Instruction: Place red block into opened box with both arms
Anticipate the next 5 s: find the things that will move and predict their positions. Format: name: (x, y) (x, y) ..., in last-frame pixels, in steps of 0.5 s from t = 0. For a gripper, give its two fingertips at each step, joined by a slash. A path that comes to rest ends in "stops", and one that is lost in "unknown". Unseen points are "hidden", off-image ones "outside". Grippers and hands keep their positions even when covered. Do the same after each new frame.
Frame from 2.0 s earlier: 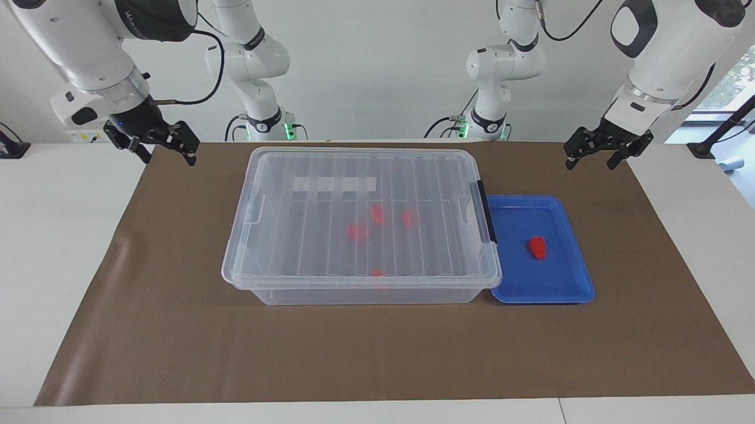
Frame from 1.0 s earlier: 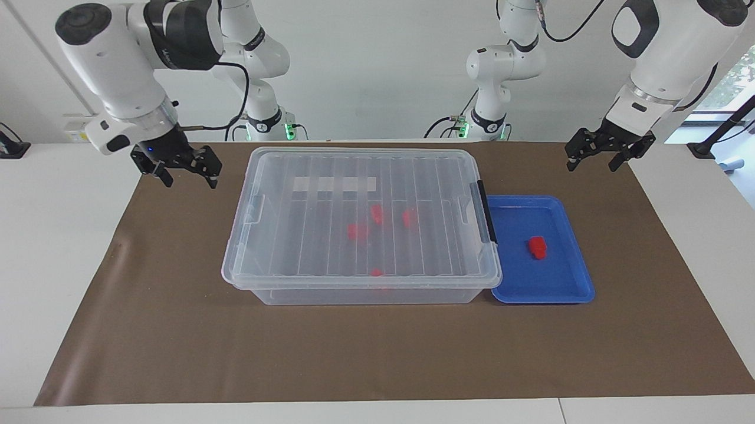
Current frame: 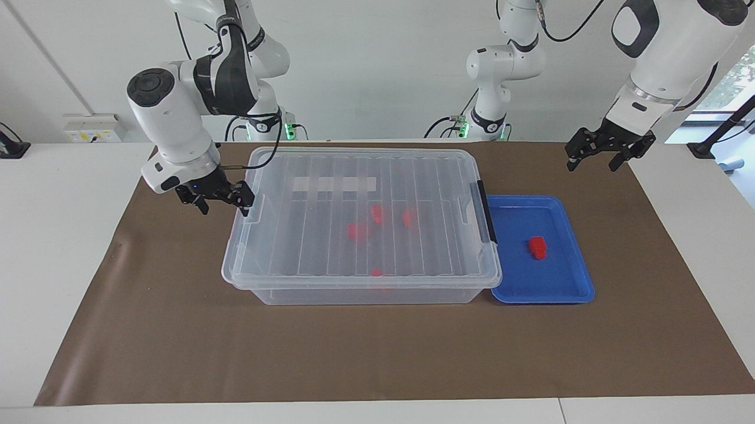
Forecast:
clear plastic lid: (362, 214) (360, 214) (343, 213) (320, 212) (298, 212) (280, 212) stops
red block: (538, 247) (538, 247) (538, 247) (538, 247) (538, 247) (538, 247) (538, 247) (541, 248) (548, 235) (542, 212) (515, 194)
robot's left gripper: (574, 167)/(613, 167) (570, 181)/(609, 181) (566, 191)/(604, 192) (547, 217)/(582, 218) (534, 238)/(566, 238) (527, 239)/(558, 239) (526, 243)/(556, 243) (534, 249)/(545, 249) (541, 237)/(552, 237) (542, 212)/(554, 212) (498, 191)/(511, 191)
robot's right gripper: (213, 213)/(250, 215) (208, 215)/(244, 218) (182, 217)/(219, 217) (155, 217)/(193, 215) (132, 216)/(171, 211) (122, 215)/(161, 210) (121, 215)/(160, 210) (132, 176)/(176, 173) (162, 164)/(205, 162) (151, 157)/(194, 157) (152, 159)/(194, 159)

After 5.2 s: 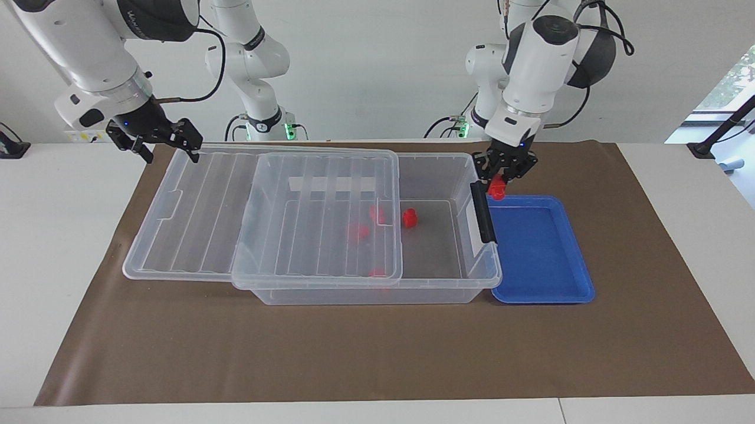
red block: (498, 188) (457, 202) (439, 228) (438, 245) (438, 256) (440, 261) stops
robot's left gripper: (471, 186)/(484, 185) (437, 206)/(450, 205) (431, 236)/(443, 235) (428, 251)/(439, 250) (433, 257)/(446, 256) (421, 255)/(453, 254) (424, 242)/(457, 240) (434, 215)/(469, 212) (471, 207)/(507, 202) (511, 196)/(548, 193) (551, 180)/(591, 179)
robot's right gripper: (152, 159)/(195, 159) (151, 159)/(194, 159) (152, 159)/(194, 159) (152, 159)/(194, 159) (152, 159)/(194, 159) (152, 159)/(194, 159) (150, 159)/(193, 159) (151, 166)/(176, 165) (130, 180)/(130, 180) (143, 205)/(144, 205) (149, 210)/(149, 210)

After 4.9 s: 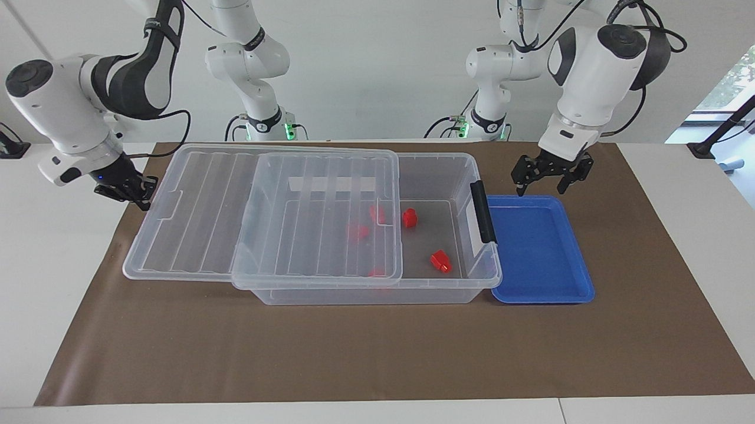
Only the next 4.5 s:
clear plastic lid: (276, 212) (292, 212) (324, 213) (346, 213) (352, 213) (359, 213) stops
robot's left gripper: (540, 186)/(579, 184) (568, 173)/(608, 172) (567, 167)/(608, 167) (565, 166)/(605, 165) (562, 163)/(602, 163) (561, 157)/(600, 158) stops
robot's right gripper: (148, 209)/(148, 209) (162, 212)/(162, 212) (197, 216)/(197, 216) (220, 215)/(221, 215) (230, 215)/(230, 215) (232, 215)/(232, 215) (223, 201)/(224, 201) (181, 164)/(182, 164) (160, 165)/(182, 167) (149, 162)/(191, 164)

